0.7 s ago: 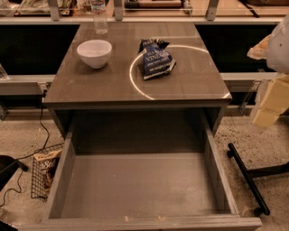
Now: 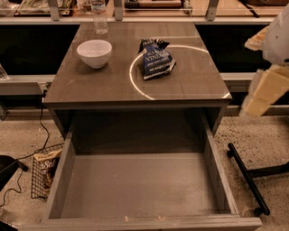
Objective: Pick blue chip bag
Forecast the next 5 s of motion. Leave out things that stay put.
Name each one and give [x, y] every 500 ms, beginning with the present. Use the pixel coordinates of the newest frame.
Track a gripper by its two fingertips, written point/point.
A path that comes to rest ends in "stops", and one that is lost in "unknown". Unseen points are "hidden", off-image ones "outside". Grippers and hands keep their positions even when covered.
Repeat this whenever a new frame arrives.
blue chip bag: [156, 59] [156, 59] [156, 59] [156, 59] [156, 59] [156, 59] [156, 59] [156, 59] [151, 59] [145, 58] [144, 57]
robot gripper with yellow fingers: [245, 118]/[246, 45] [218, 79]/[232, 12] [192, 48]/[214, 0] [188, 34]/[206, 3] [182, 34]/[198, 14] [170, 45]/[183, 35] [154, 55]/[165, 49] [142, 58]/[151, 53] [136, 58]/[143, 53] [134, 56]/[139, 54] [134, 55]/[137, 53]

